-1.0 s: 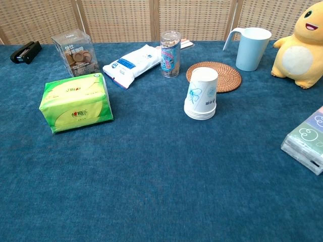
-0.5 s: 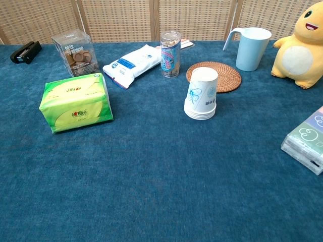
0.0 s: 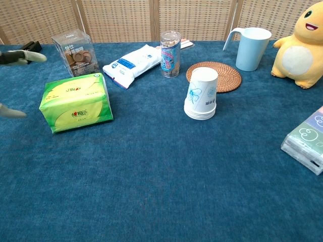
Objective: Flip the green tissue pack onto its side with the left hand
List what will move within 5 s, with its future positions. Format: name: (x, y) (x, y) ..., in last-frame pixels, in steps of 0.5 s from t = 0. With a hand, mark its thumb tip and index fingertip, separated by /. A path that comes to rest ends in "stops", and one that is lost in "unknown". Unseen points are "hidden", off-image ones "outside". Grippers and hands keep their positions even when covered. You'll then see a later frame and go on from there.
green tissue pack: (77, 103) (80, 101) (74, 103) (64, 109) (58, 123) (63, 109) (70, 97) (70, 98) (70, 98) (67, 105) (64, 127)
five-fingered robot hand: (26, 115)/(46, 59) (54, 117)/(71, 80) (45, 117)/(64, 83) (29, 116)/(57, 84) (24, 123)/(51, 100) (29, 100)/(51, 61) (24, 75)/(39, 28) (23, 87)/(53, 36) (35, 112)/(68, 73) (38, 113)/(57, 86) (31, 125)/(53, 101)

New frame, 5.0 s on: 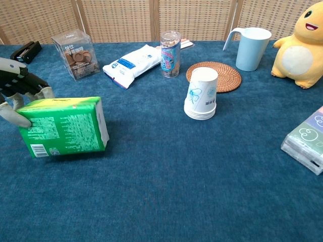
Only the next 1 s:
green tissue pack: (64, 127) (70, 110) (70, 109)
five-fingered robot hand: (31, 125)/(53, 101) (38, 97)/(65, 52) (0, 91)/(19, 40)

